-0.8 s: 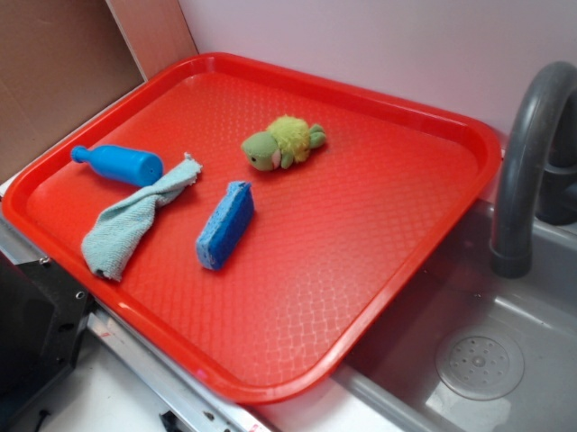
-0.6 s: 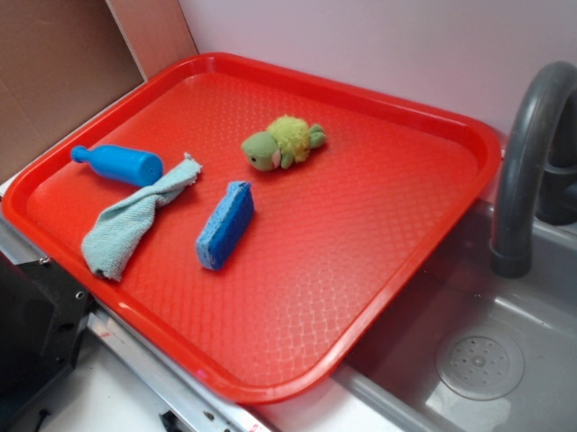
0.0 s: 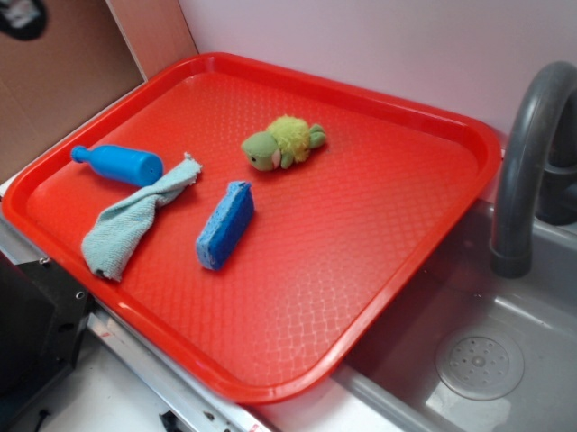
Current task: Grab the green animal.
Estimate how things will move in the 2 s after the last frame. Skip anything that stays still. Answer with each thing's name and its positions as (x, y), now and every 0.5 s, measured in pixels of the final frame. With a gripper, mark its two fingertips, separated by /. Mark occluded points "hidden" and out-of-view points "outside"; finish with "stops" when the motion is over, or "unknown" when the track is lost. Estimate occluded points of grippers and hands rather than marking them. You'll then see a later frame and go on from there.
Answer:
robot's right gripper: outside/(41, 15) (125, 16)/(170, 33) (228, 86)/(271, 116) (261, 128)/(300, 161) (278, 128)/(307, 151)

